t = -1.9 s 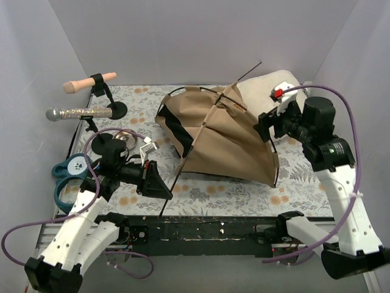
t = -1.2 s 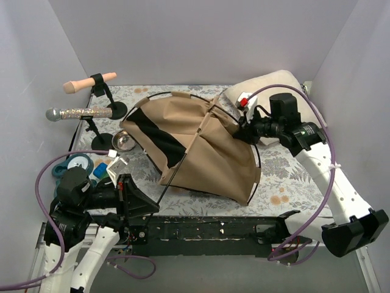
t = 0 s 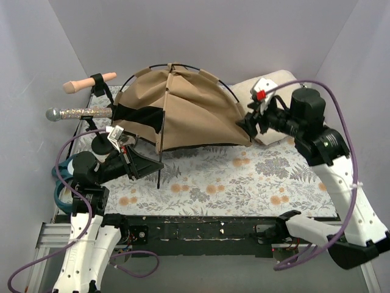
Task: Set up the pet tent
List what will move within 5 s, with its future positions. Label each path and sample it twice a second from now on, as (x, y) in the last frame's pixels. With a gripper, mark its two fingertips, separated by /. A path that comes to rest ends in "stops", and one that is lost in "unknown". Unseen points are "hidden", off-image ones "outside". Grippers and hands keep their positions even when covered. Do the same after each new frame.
tan pet tent with black poles: (180, 110) (188, 97) (202, 83) (205, 84) (208, 88) (215, 86) (218, 87) (220, 88) (222, 90) (225, 94) (226, 97)
robot's left gripper: (163, 163)/(163, 163) (182, 148)/(182, 148) (207, 132)/(207, 132) (212, 130)/(212, 130) (212, 134)/(212, 134) (210, 123)/(210, 124) (217, 116)/(218, 116) (219, 112)/(219, 112) (221, 118)/(221, 118) (221, 118)/(221, 118) (226, 122)/(226, 122)
robot's right gripper: (235, 121)/(246, 105) (231, 145)/(239, 129) (223, 142)/(233, 126) (200, 132)/(210, 116) (203, 115)/(203, 115) (212, 127)/(212, 127) (210, 144)/(210, 144) (210, 146)/(210, 146) stops

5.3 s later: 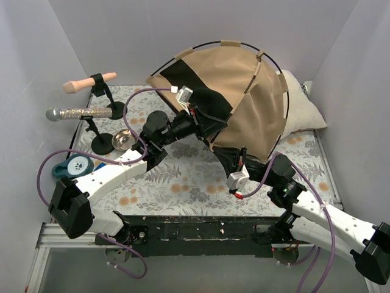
tan pet tent with black poles: (226, 98) (226, 98) (227, 98) (227, 99) (227, 99) (227, 99) (227, 99) (226, 99) (226, 99) (223, 104) (212, 118)
robot's left gripper: (226, 122)/(227, 123) (228, 123)/(228, 124) (227, 126)/(228, 126) (226, 127)/(227, 127) (225, 129)/(226, 129) (225, 130)/(225, 131) (225, 131)/(226, 131) (224, 132)/(225, 132) (223, 133)/(223, 133) (218, 139)/(218, 139) (206, 160)/(207, 161)
robot's right gripper: (211, 148)/(211, 148) (212, 149)/(212, 149) (213, 146)/(213, 146) (214, 148)/(217, 143) (222, 148)/(227, 139) (230, 139)/(239, 126) (219, 147)/(221, 138) (220, 139)/(220, 139) (222, 146)/(222, 146) (222, 147)/(222, 147) (228, 144)/(234, 130)

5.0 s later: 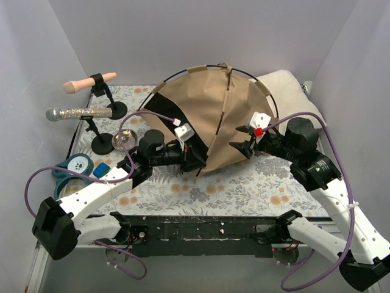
tan pet tent with black poles: (211, 119) (205, 134) (207, 131) (218, 121) (233, 114) (228, 126) (227, 131) (224, 135) (217, 138) (212, 134) (204, 122)
robot's left gripper: (206, 163)/(206, 163) (194, 184)/(194, 185) (187, 184)/(187, 184) (175, 163)/(176, 164) (178, 118)/(189, 131) (192, 127)/(198, 137) (209, 115)/(212, 122) (215, 120)/(215, 121) (204, 122)/(204, 123) (199, 102)/(198, 109) (174, 57)/(189, 80)
robot's right gripper: (229, 142)/(235, 128) (243, 103)/(255, 91) (231, 101)/(231, 101) (248, 98)/(248, 98) (262, 105)/(262, 105) (253, 112)/(253, 112) (241, 117)/(241, 117) (229, 126)/(234, 122) (243, 114)/(256, 96) (240, 115)/(240, 115) (235, 107)/(235, 107)

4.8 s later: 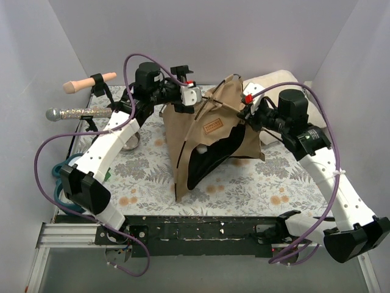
tan pet tent with black poles: (209, 132) (199, 113) (198, 106) (196, 101) (189, 93) (185, 89) (189, 91) (181, 89) (180, 93) (180, 92) (179, 81)
robot's left gripper: (193, 73)/(197, 100) (172, 63)/(188, 83) (207, 129)/(213, 149) (212, 136)/(216, 156) (226, 178)/(232, 188) (232, 186)/(237, 191) (232, 193)/(233, 194) (228, 172)/(229, 173) (225, 168)/(225, 169) (222, 171)/(223, 172) (223, 159)/(224, 160)
robot's right gripper: (239, 112)/(239, 112) (228, 102)/(228, 102) (222, 100)/(222, 100) (222, 99)/(222, 99) (217, 82)/(217, 82) (213, 77)/(213, 77) (218, 83)/(218, 83) (218, 104)/(218, 104) (208, 109)/(215, 107) (205, 102)/(206, 101) (216, 97)/(216, 97)

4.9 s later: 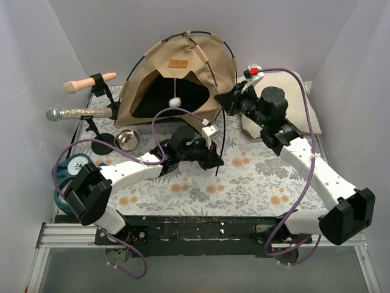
tan pet tent with black poles: (180, 82) (176, 76) (186, 84) (185, 92) (185, 101) (181, 95) (180, 93) (181, 89) (181, 79) (180, 74) (178, 70)
robot's left gripper: (223, 161)/(224, 161) (224, 156)/(224, 157) (226, 155)/(227, 155) (231, 142)/(231, 143) (215, 130)/(220, 138) (215, 158)/(221, 162) (221, 159)/(223, 160) (223, 149)/(224, 149) (224, 137)/(224, 137) (226, 124)/(226, 124) (226, 110)/(227, 110)
robot's right gripper: (216, 97)/(216, 97) (218, 101)/(218, 101) (220, 111)/(220, 111) (218, 117)/(218, 117) (214, 129)/(214, 129) (208, 118)/(208, 118) (208, 116)/(208, 116) (204, 115)/(210, 113) (237, 109)/(250, 101) (226, 143)/(236, 133) (203, 135)/(213, 124)

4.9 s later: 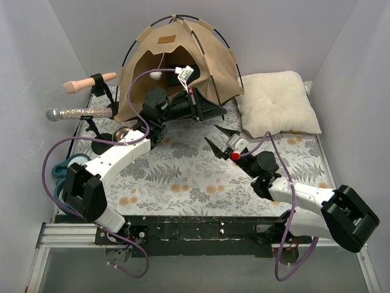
tan pet tent with black poles: (179, 70) (178, 69) (177, 69) (177, 70) (180, 73) (182, 74) (182, 76) (184, 79) (184, 82) (185, 85) (185, 87)
robot's left gripper: (227, 111)/(227, 111) (226, 110)/(227, 110) (226, 109)/(226, 109) (217, 103)/(217, 103) (218, 109)/(218, 109) (218, 112)/(219, 112) (219, 113)/(219, 113) (219, 115)/(219, 115) (218, 126)/(218, 126) (223, 132)/(223, 132) (223, 132)/(224, 132)
robot's right gripper: (205, 136)/(215, 125) (200, 122)/(211, 112) (203, 113)/(204, 111) (212, 114)/(212, 114) (214, 122)/(214, 122) (213, 127)/(213, 127) (214, 130)/(214, 130) (214, 133)/(214, 133) (212, 141)/(212, 141) (213, 146)/(213, 146) (214, 147)/(214, 147)

